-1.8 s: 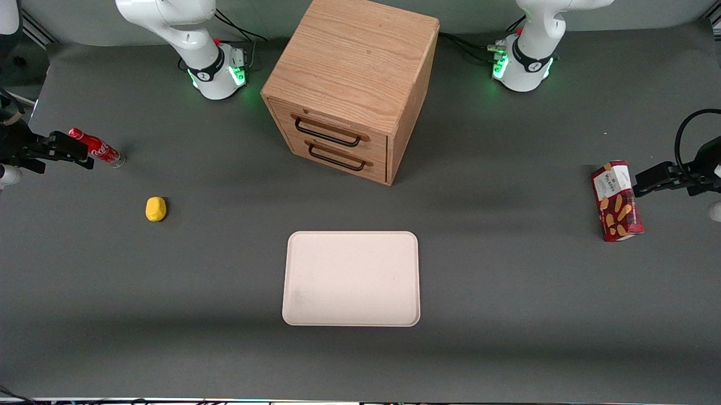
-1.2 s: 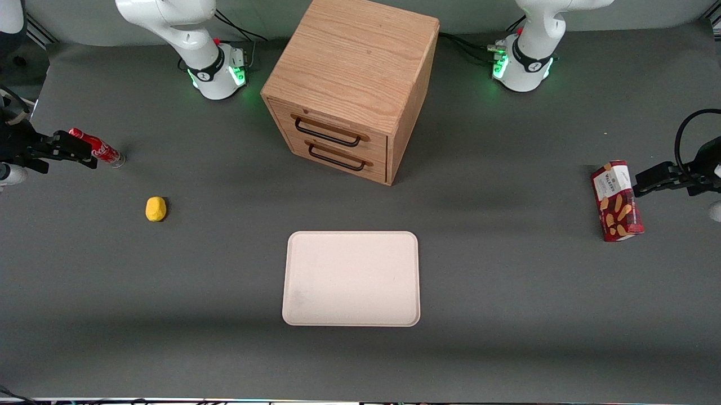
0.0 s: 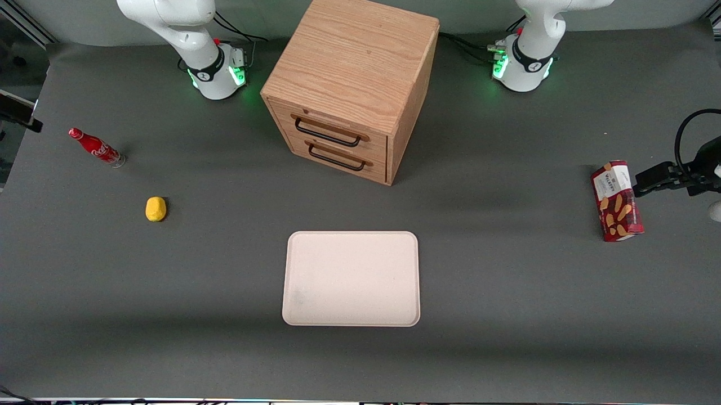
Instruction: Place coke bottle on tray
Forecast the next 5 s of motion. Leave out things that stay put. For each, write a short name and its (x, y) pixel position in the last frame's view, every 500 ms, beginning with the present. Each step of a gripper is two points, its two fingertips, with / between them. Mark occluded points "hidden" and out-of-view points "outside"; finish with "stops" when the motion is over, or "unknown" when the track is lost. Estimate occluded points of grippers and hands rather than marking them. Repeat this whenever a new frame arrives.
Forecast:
gripper: outside/(41, 130) outside/(5, 102) outside outside/(4, 75) (0, 104)/(34, 103) (28, 118)/(59, 117) (49, 126)/(77, 126) (57, 133)/(85, 132) (59, 134)/(87, 133) (73, 135)/(85, 135) (75, 135)/(84, 135)

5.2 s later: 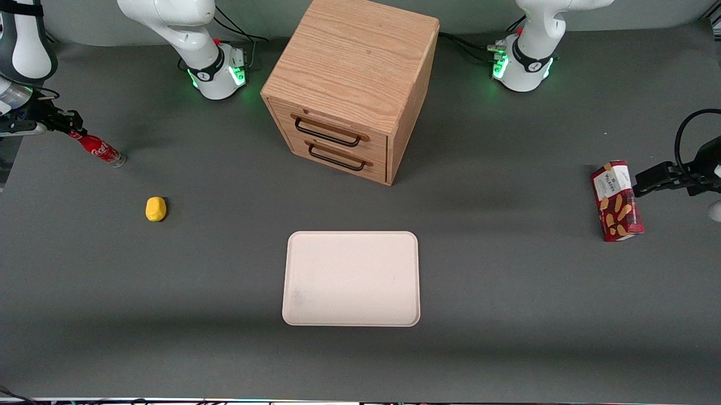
red coke bottle: (99, 149) (94, 143) (62, 134) (25, 119) (9, 115) (33, 139) (116, 159) (200, 180) (263, 202) (278, 229) (293, 256)
gripper: (75, 135)/(85, 134) (69, 130)/(78, 129) (33, 122)/(44, 121) outside outside outside/(3, 117) (89, 154)/(104, 150) (189, 174)/(204, 172) (250, 181)/(265, 180) (269, 218)/(283, 218) (283, 246)/(296, 247)

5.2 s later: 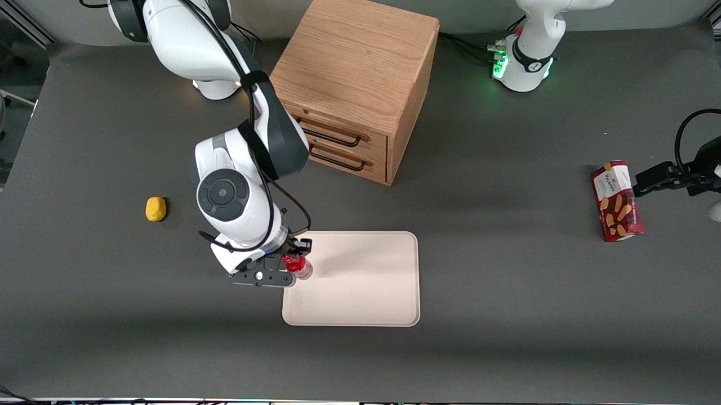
gripper: (284, 254)/(296, 255) (284, 262)/(296, 263) (290, 259)/(301, 261) (291, 259)/(302, 260) (284, 258)/(308, 261) (276, 254)/(310, 259) (250, 216)/(288, 219) (200, 178)/(242, 183) (130, 160)/(172, 162) (79, 151)/(119, 150) (66, 155)/(105, 153)

